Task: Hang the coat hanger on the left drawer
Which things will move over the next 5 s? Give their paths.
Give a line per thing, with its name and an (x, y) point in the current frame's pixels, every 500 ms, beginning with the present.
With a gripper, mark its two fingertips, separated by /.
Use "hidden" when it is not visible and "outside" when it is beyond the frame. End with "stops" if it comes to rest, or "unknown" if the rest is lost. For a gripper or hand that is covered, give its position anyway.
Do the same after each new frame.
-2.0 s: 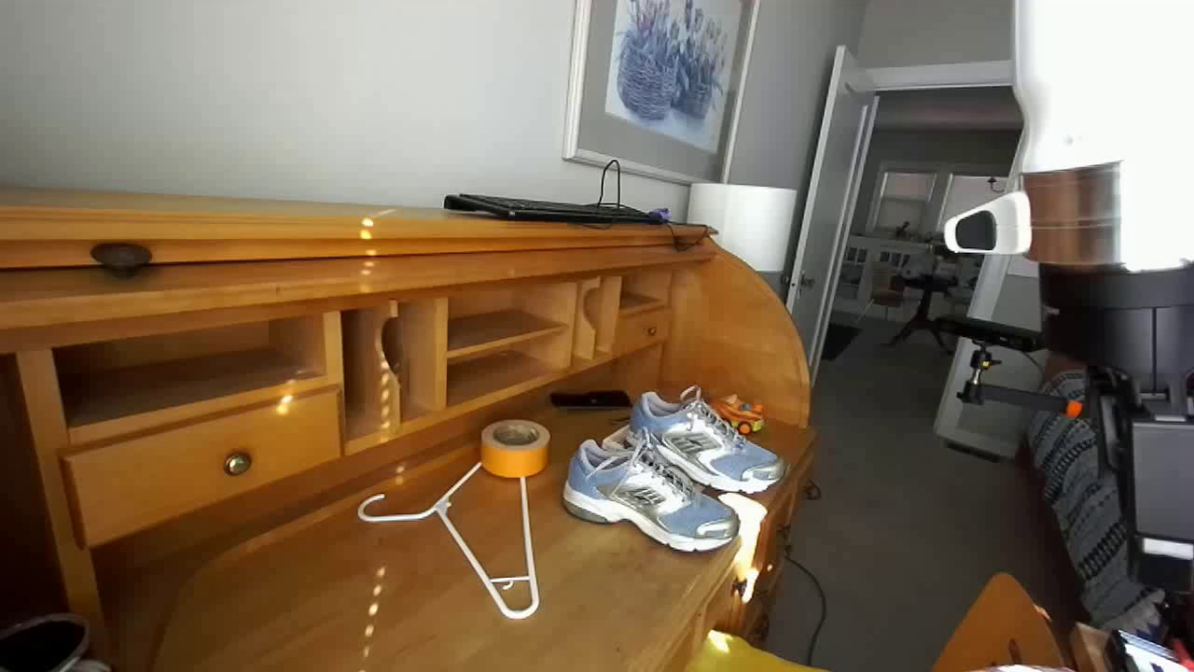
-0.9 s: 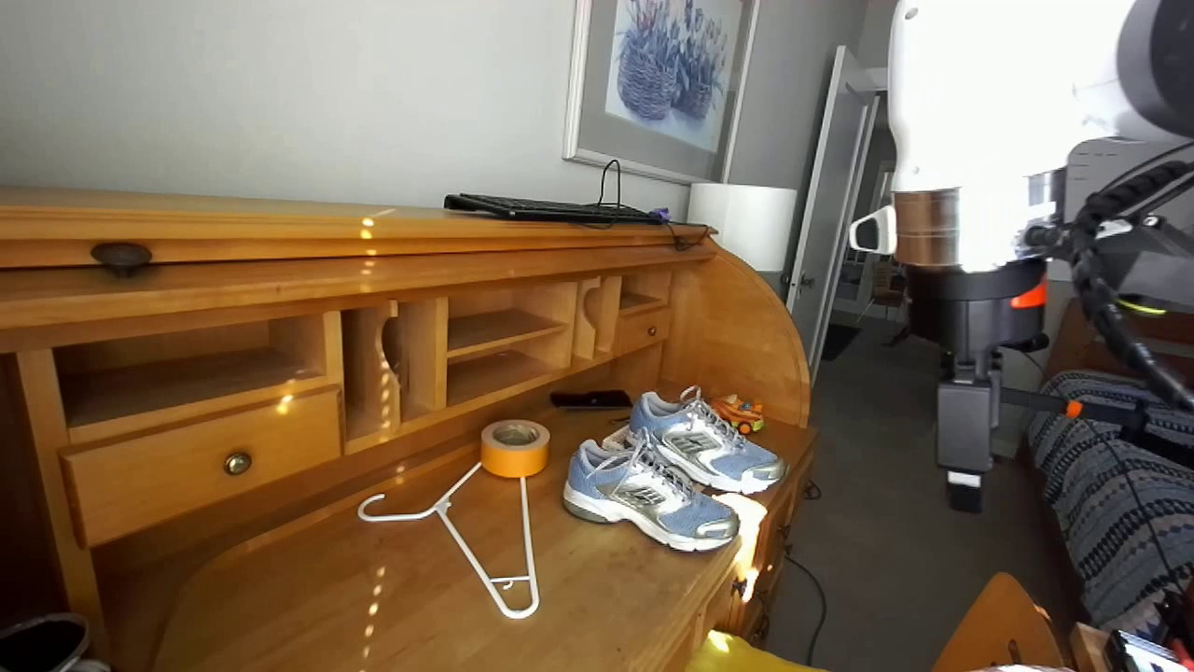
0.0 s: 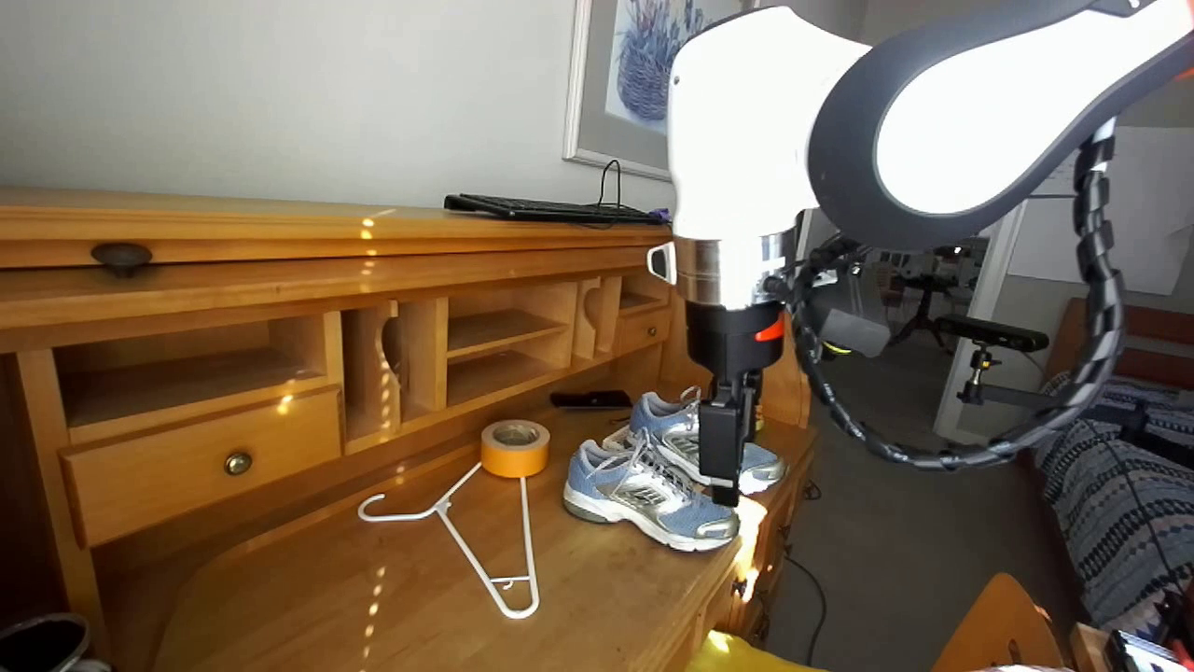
gripper: (743, 440)/(728, 499) (713, 453)/(697, 515) (712, 449)/(695, 510) (655, 428)/(630, 482) (617, 448)/(586, 498) (576, 457)/(540, 505) (550, 483)/(512, 534) (546, 484)/(508, 534) (530, 510)/(486, 558) (536, 539)/(481, 578) (545, 555)/(487, 590)

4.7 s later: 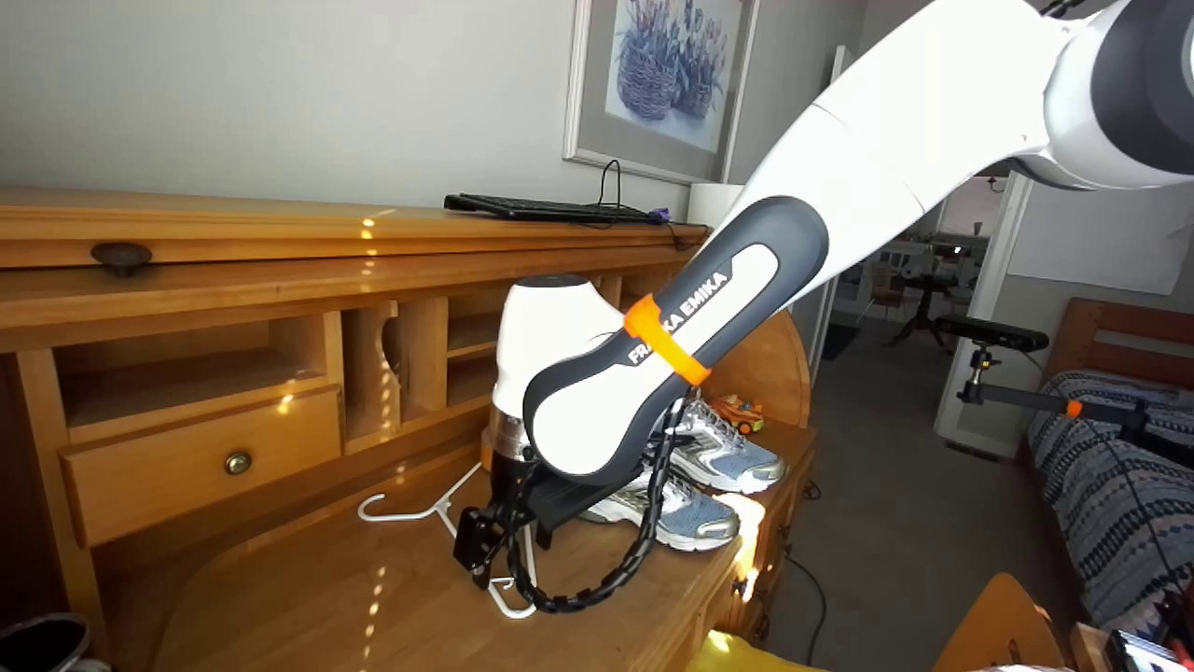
white plastic coat hanger: (474, 532) (468, 534) (462, 536) (453, 539) (396, 563) (358, 590) (367, 626) (382, 653) stops
orange tape roll: (515, 448) (510, 449) (506, 451) (499, 453) (451, 475) (410, 498) (395, 522) (397, 534) stops
gripper: (541, 547)/(484, 584) (545, 556)/(487, 589) (536, 567)/(491, 591) (521, 579)/(474, 603) (476, 611)/(420, 637) (469, 629)/(413, 667) (557, 606)/(524, 649) (595, 560)/(570, 604) (564, 494)/(530, 544) (535, 465)/(488, 501) (524, 462)/(475, 496)

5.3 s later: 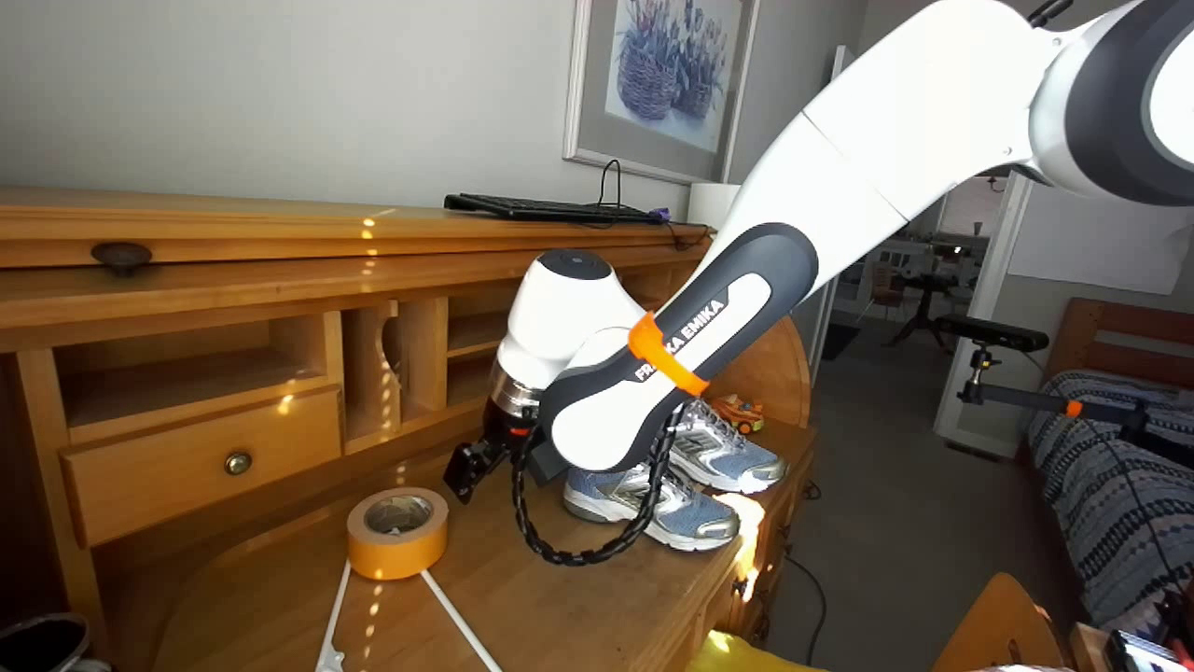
white plastic coat hanger: (382, 653) (382, 653) (387, 655) (386, 657) (364, 657) (349, 657) (351, 655) (351, 653) (357, 653) (385, 662) (400, 664)
orange tape roll: (397, 534) (397, 534) (399, 535) (399, 536) (391, 538) (386, 539) (388, 537) (385, 536) (391, 536) (386, 547) (377, 562)
gripper: (514, 467)/(464, 499) (491, 471)/(441, 501) (465, 501)/(425, 527) (457, 517)/(446, 524) (458, 499)/(426, 521) (453, 492)/(403, 529) (455, 496)/(406, 533) (450, 486)/(402, 522) (449, 508)/(411, 537) (434, 523)/(417, 536) (418, 534)/(403, 545)

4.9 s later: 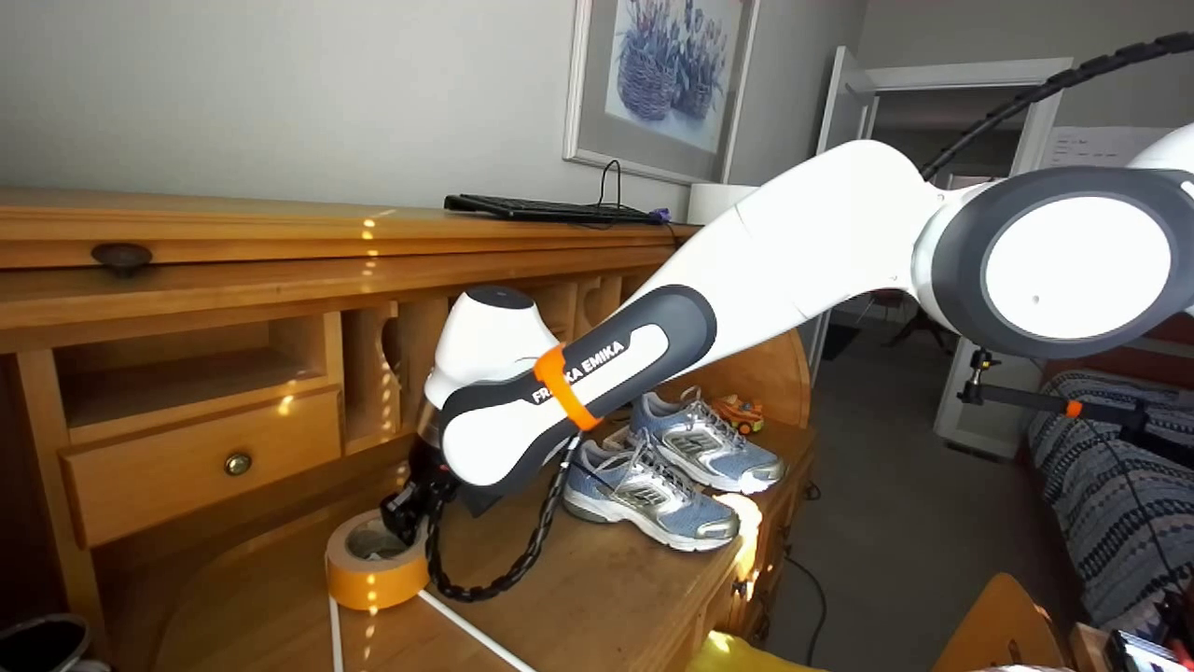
orange tape roll: (379, 560) (373, 569) (439, 550) (510, 529) (542, 534) (545, 536) hidden hidden hidden hidden hidden
gripper: (422, 530)/(407, 542) (417, 539)/(402, 552) (442, 516)/(427, 528) (535, 503)/(523, 514) (573, 498)/(547, 517) (519, 550)/(463, 598) (551, 625)/outside (553, 639)/outside (530, 645)/outside (518, 667)/outside outside

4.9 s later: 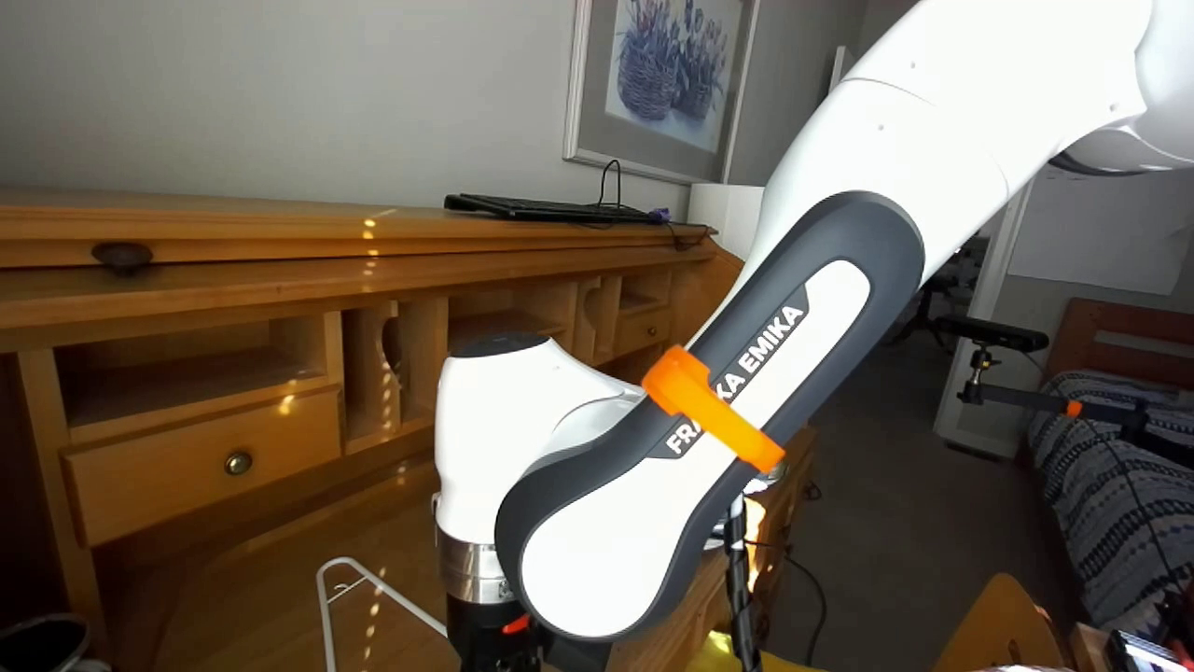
white plastic coat hanger: (388, 659) (388, 659) (401, 655) (429, 645) (390, 619) (381, 588) (385, 554) (396, 538) (407, 534) (394, 539) (373, 547)
gripper: outside outside outside outside outside outside (415, 635)/(407, 641) (412, 613)/(403, 617) (412, 605)/(403, 608) (388, 615)/(378, 618) (362, 623)/(352, 627)

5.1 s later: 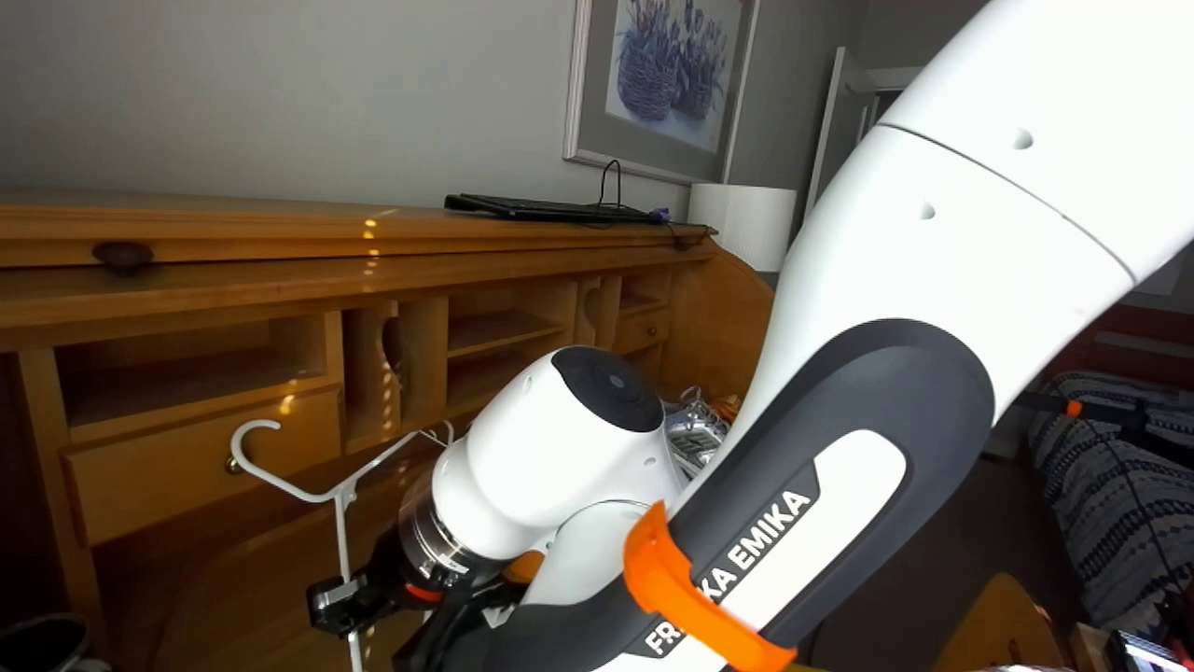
white plastic coat hanger: (368, 549) (347, 553) (321, 558) (316, 560) (323, 566) (325, 571) (325, 575) hidden hidden (301, 653) (294, 649)
gripper: (354, 626)/(343, 630) (320, 639)/(309, 643) (280, 654)/(268, 657) (268, 660)/(256, 662) (267, 666)/(255, 668) outside outside outside outside (313, 656)/(200, 666) (294, 631)/(176, 641)

